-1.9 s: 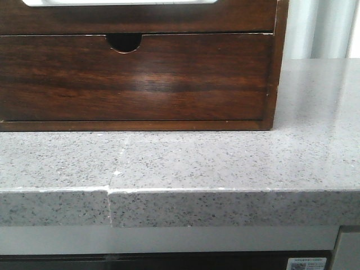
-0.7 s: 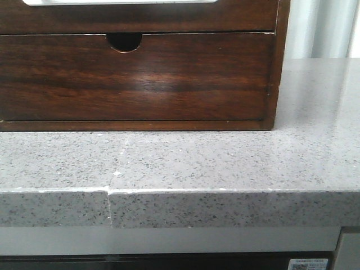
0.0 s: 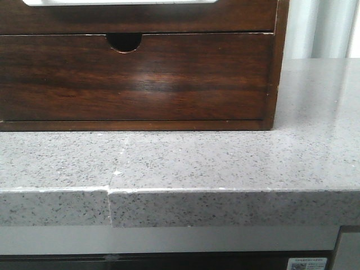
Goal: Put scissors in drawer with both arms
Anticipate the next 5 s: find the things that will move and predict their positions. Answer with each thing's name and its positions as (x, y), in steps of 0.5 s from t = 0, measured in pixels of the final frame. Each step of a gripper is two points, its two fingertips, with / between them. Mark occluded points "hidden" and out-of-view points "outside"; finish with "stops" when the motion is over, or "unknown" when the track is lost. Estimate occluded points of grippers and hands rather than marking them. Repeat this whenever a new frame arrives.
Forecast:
dark wooden drawer with white handle: (135, 16) (135, 16) (135, 16) (135, 16) (135, 16) (135, 16) (135, 16) (135, 16) (135, 16) (139, 16) (145, 17)
left gripper: outside outside outside outside outside outside (39, 25)/(35, 18) (50, 29)/(45, 21) (54, 13)/(47, 5) (43, 8)/(38, 1) (27, 7)/(24, 1)

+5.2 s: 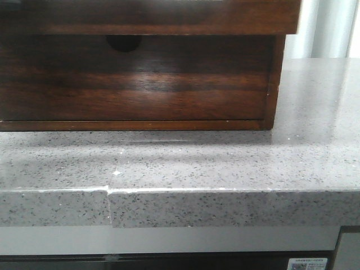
dark wooden drawer with white handle: (147, 17) (162, 20) (162, 19) (161, 25) stops

